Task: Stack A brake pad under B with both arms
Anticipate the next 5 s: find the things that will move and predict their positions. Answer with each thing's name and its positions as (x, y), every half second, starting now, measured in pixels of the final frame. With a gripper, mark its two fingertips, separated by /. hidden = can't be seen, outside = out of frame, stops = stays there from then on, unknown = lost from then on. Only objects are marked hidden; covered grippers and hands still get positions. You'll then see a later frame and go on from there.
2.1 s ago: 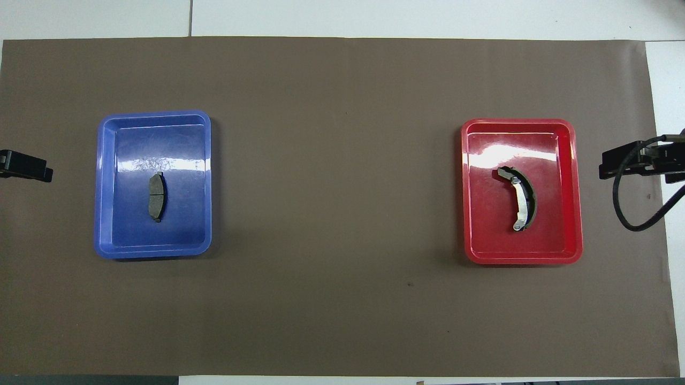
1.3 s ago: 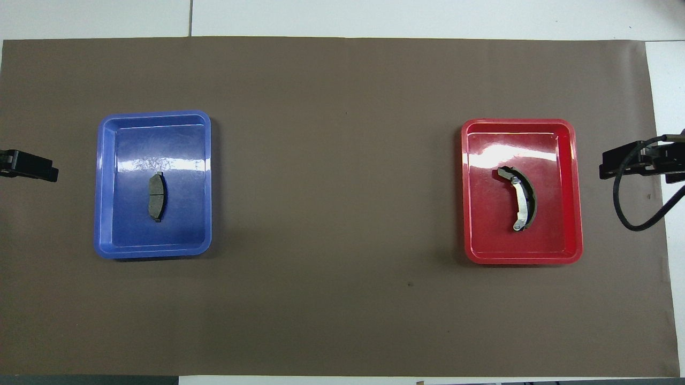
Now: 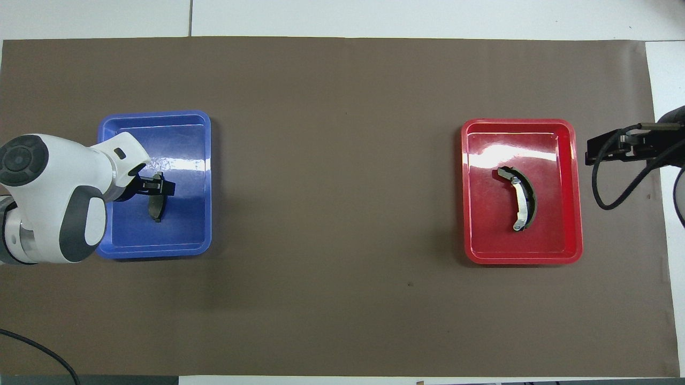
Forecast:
small dark brake pad: (156, 197) (156, 196) (155, 192) (207, 180) (280, 196) hidden (312, 192) (312, 192) (312, 192) hidden hidden
curved silver and black brake shoe: (520, 198) (520, 198) (520, 198) (520, 198) (520, 198) (518, 194) (504, 177) (438, 176) hidden hidden hidden
robot's left gripper: (164, 187)/(128, 184) (168, 197)/(142, 196) (161, 193)/(145, 192) (223, 181)/(206, 179) (289, 193)/(273, 191) (322, 194)/(301, 190) (303, 181)/(264, 178) (197, 174)/(152, 169) (101, 179)/(49, 171) (76, 184)/(22, 176) (71, 184)/(17, 177)
robot's right gripper: (647, 162)/(589, 158) (571, 146)/(527, 147) (546, 183)/(508, 187) (544, 194)/(508, 198) (540, 198)/(507, 203) (531, 197)/(514, 199) (517, 181)/(498, 182) (434, 185)/(416, 182) (368, 184)/(351, 180) (338, 188)/(321, 184) (333, 194)/(316, 190)

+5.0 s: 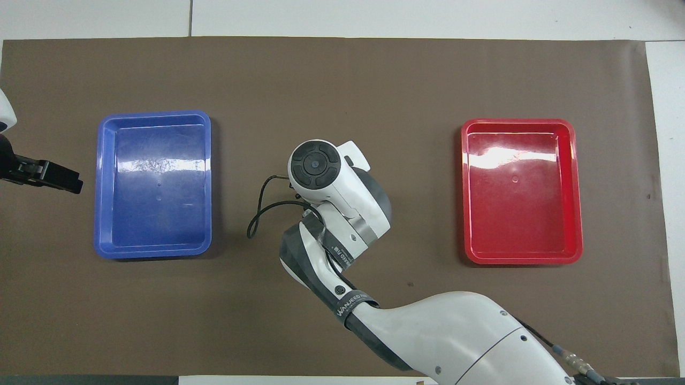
robot's left gripper: (71, 184)/(17, 177) (54, 183)/outside stops
robot's right gripper: (333, 194)/(316, 190) (334, 196)/(317, 193) (332, 196)/(315, 193) (331, 196)/(315, 193) (334, 197)/(308, 193) (367, 172)/(327, 164) (505, 126)/(457, 117) (612, 139)/(557, 130) (665, 169)/(603, 157) (660, 173)/(597, 169) (664, 171)/(602, 169)

